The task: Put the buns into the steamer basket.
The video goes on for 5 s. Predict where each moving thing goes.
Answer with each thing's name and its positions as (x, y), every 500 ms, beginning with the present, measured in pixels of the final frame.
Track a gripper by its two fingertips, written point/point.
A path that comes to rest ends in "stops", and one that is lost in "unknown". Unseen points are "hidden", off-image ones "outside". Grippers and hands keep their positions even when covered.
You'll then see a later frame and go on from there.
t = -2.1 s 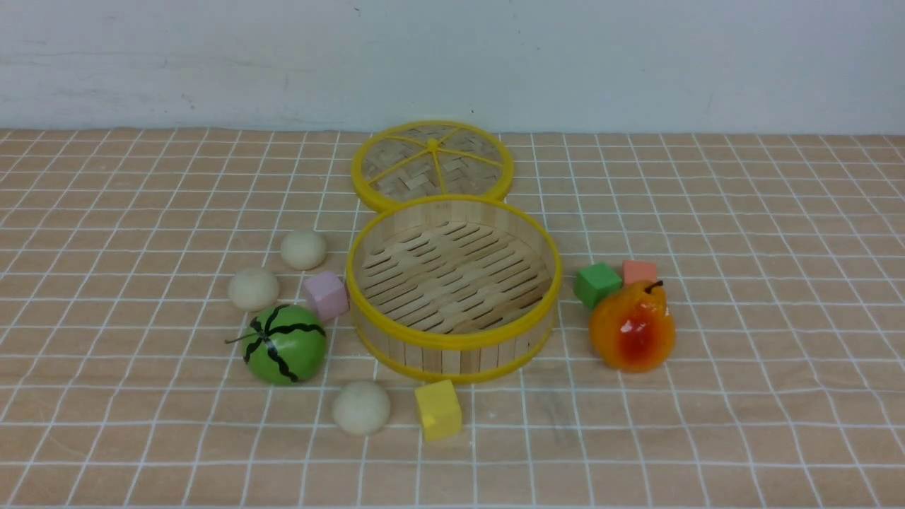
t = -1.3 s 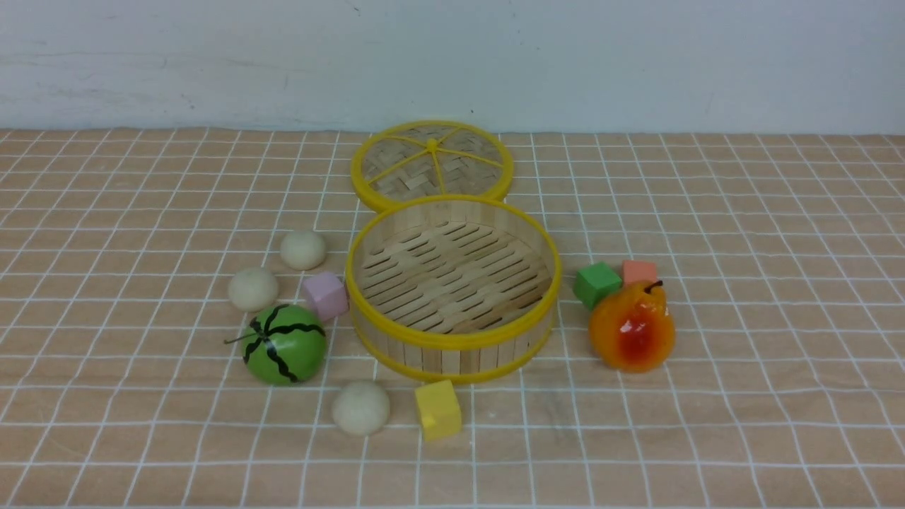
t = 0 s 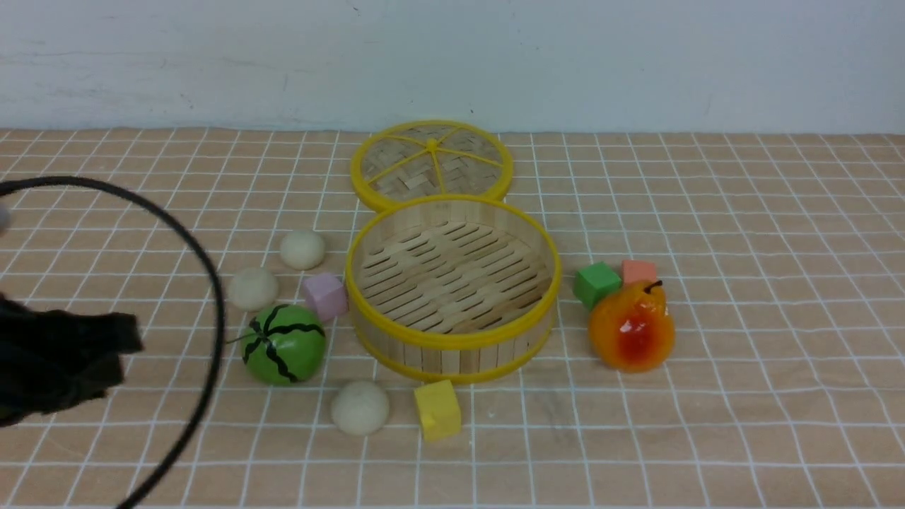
white bun: (361, 407) (361, 407) (361, 407) (368, 377) (380, 326) (392, 276) (455, 252) (479, 273) (482, 280) stops
robot's left gripper: (101, 337)/(119, 331) (349, 337)/(368, 339) (373, 366)/(400, 370) (369, 365)/(396, 369) (380, 379)/(385, 380) (404, 266)/(404, 266) (486, 223)/(486, 223) (494, 250)/(500, 250) (463, 231)/(514, 230) (314, 133)/(362, 133) (249, 204)/(274, 201)

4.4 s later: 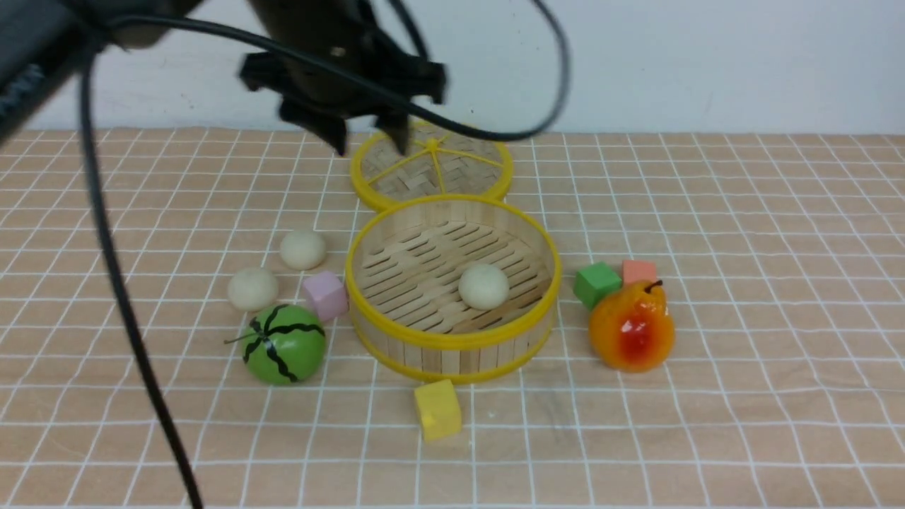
white bun: (253, 288) (253, 288) (253, 288) (253, 288) (271, 233) (382, 275) (404, 283) stops
white bun: (303, 249) (303, 249) (303, 249) (303, 249) (303, 249) (303, 249) (303, 249) (303, 249) (302, 247) (330, 231) (451, 234)
robot's left gripper: (364, 119)/(418, 121) (241, 186)/(267, 184) (253, 236)/(277, 235) (259, 254)/(280, 254) (295, 197)/(295, 197) (421, 243)/(426, 243) (354, 184)/(395, 184) (297, 189)/(323, 186) (310, 225)/(329, 224) (337, 171)/(337, 171) (462, 205)/(467, 205)

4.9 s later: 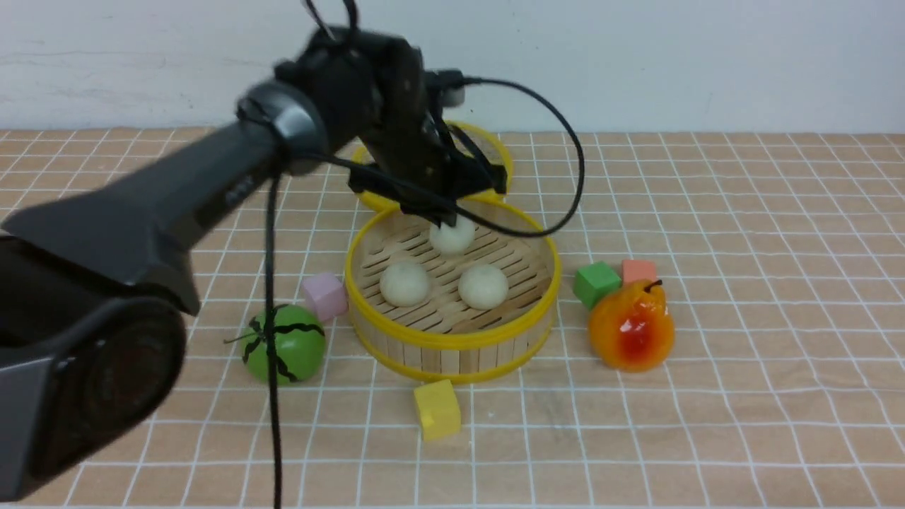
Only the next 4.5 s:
robot's left gripper: (463, 197)/(465, 197) (435, 203)/(473, 201) (376, 50)/(393, 49) outside outside outside outside outside stops

